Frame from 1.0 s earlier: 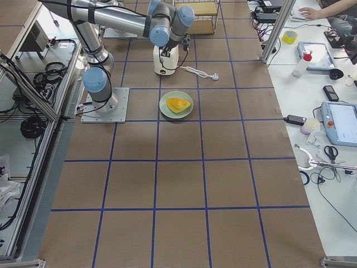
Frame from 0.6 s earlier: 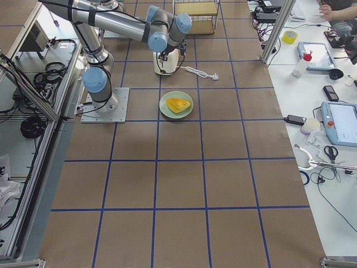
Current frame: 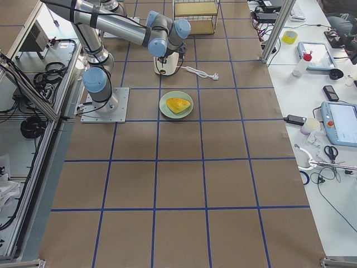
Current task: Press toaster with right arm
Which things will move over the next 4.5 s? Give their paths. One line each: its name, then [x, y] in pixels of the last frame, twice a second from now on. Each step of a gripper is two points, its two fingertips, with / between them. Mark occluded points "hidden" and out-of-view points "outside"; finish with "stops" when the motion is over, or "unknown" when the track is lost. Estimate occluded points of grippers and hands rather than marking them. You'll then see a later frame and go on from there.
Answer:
robot gripper: [161, 63]/[162, 63] [161, 64]/[163, 65] [161, 65]/[163, 66] [162, 66]/[163, 66] [163, 66]/[165, 66] [165, 64]/[167, 65] [170, 61]/[172, 62] [179, 55]/[180, 56] [180, 49]/[181, 50] [180, 44]/[182, 44]

